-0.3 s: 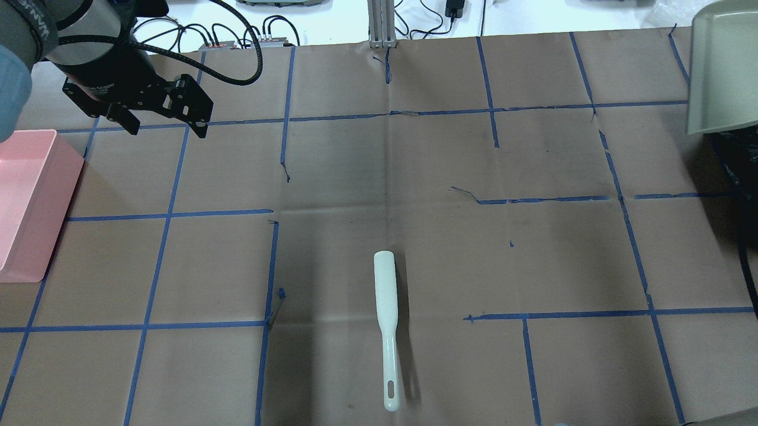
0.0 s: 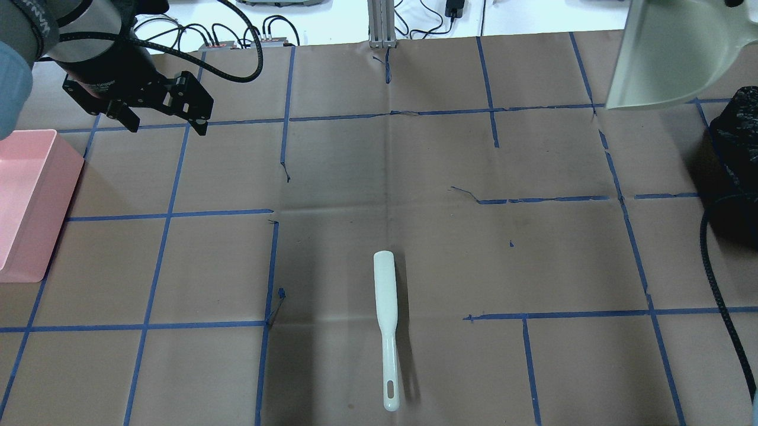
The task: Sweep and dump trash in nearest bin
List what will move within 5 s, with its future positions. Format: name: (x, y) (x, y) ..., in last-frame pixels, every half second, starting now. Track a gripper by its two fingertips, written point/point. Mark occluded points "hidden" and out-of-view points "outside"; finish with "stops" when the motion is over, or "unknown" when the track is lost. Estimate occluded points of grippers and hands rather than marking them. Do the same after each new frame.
pale green dustpan: (680, 46) (587, 70) (495, 95) (402, 119) (386, 126) (376, 132) (377, 139) stops
robot's left gripper: (139, 127)/(202, 130) (135, 125)/(199, 128) (141, 125)/(204, 128) (160, 133)/(222, 139) (170, 140)/(231, 146) (171, 144)/(232, 150) (172, 147)/(233, 154) stops
robot's right gripper: outside (632, 72)/(642, 56) (506, 110)/(520, 100) (420, 149)/(436, 145) (379, 172)/(395, 170) (371, 169)/(386, 169) (371, 174)/(386, 173) (365, 171)/(396, 170) (382, 164)/(428, 158) (459, 154)/(511, 144) (523, 166)/(585, 157)

